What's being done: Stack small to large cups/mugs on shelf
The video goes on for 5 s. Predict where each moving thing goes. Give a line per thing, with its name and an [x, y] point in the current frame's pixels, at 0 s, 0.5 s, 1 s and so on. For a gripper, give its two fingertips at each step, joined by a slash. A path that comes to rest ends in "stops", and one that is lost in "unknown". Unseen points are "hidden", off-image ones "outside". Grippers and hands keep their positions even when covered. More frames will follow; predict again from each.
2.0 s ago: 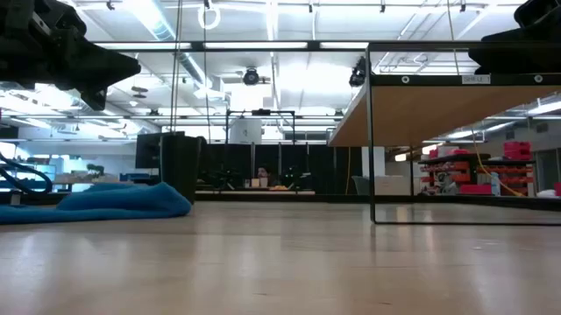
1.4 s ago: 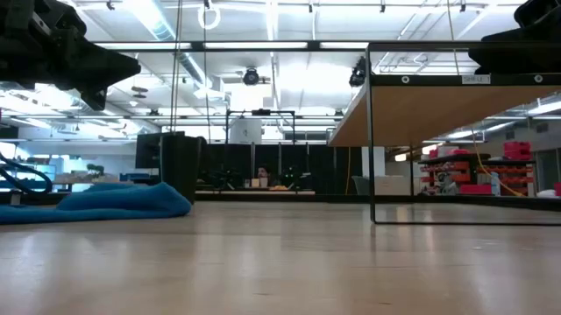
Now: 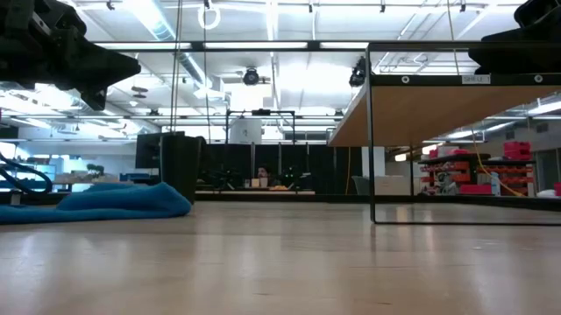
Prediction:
robot's left gripper: [140, 67]/[138, 63] [140, 68]/[138, 63] [140, 68]/[138, 63] [140, 67]/[138, 63] [140, 68]/[138, 63] [139, 45]/[137, 39] [129, 5]/outside outside outside outside outside
robot's right gripper: [487, 33]/[474, 44] [487, 33]/[474, 44] [487, 33]/[474, 44] [487, 33]/[474, 44] [487, 33]/[474, 44] outside/[474, 6] outside outside outside stops

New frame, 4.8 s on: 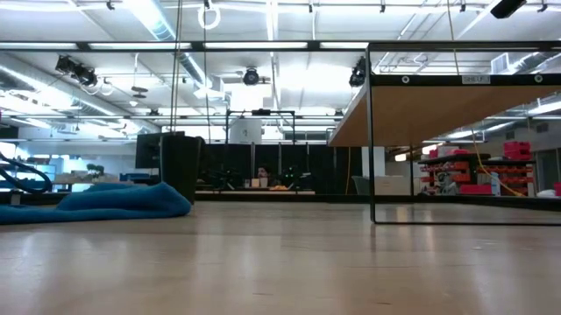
black cup: [181, 170] [181, 170] [181, 170] [181, 170] [181, 170] [181, 170] [181, 170] [185, 169] [187, 165] [224, 71] hidden
robot's left gripper: outside outside outside [206, 1]/outside [177, 111]/[183, 108] [171, 137]/[180, 135] [174, 147]/[183, 144] [175, 156]/[182, 154] [177, 154]/[177, 154] [208, 72]/[208, 72] outside

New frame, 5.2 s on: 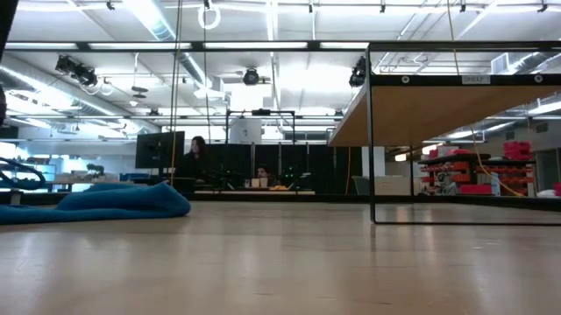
black cup: hidden [366, 18] [361, 57] [350, 85] [339, 114] [350, 125] [376, 124] [402, 124] [407, 125] [405, 128] [404, 129]
robot's left gripper: outside outside [324, 37]/[324, 37] [314, 75]/[314, 75] [314, 92]/[314, 92] [331, 92]/[333, 89] [367, 72]/[372, 66] [376, 73]/[389, 53] [366, 85]/[387, 57] [327, 55]/[343, 27] [241, 95]/[249, 75]

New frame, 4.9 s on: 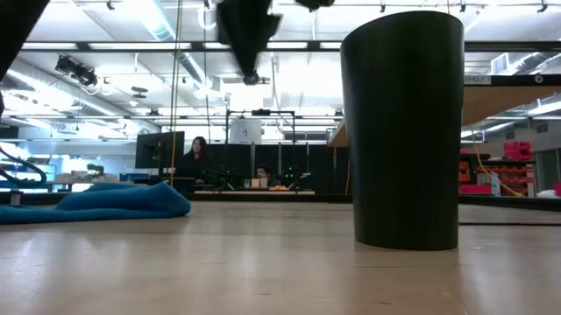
black cup: [404, 129] [412, 129] [445, 129] [451, 129] stops
robot's left gripper: [248, 81]/[256, 59] [309, 109]/[331, 89] [372, 81]/[389, 61] [256, 90]/[265, 79] [124, 9]/[129, 0] outside outside outside outside outside outside

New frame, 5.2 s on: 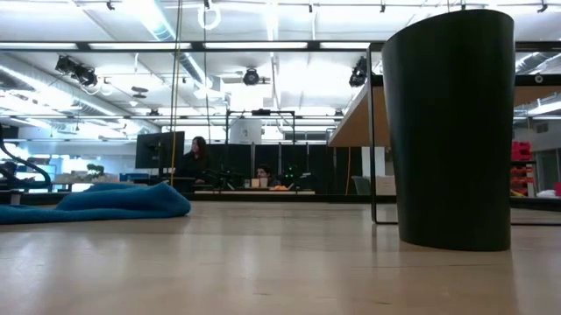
light blue cup: hidden hidden hidden [486, 22] [478, 51] [477, 71] [478, 108] [500, 124] [520, 136] [527, 140] [529, 140]
robot's left gripper: outside outside outside outside [377, 15]/[377, 15] [374, 56]/[375, 55] [377, 93]/[378, 92] [423, 76]/[433, 66] [435, 76]/[477, 32] [451, 67]/outside [405, 5]/outside

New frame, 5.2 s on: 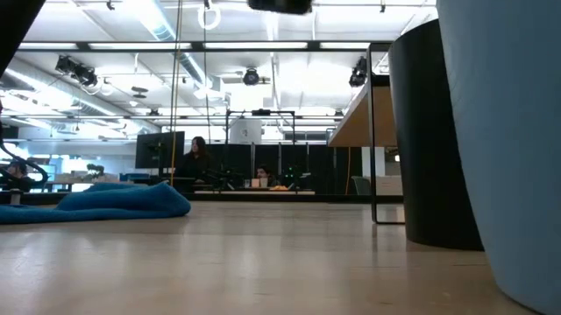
robot's left gripper: outside [256, 14]/outside [229, 0]/outside [188, 32]/[198, 30] [219, 70]/[226, 69] [260, 78]/[267, 75] [265, 7]/[271, 2] outside outside outside [185, 88]/[188, 82]

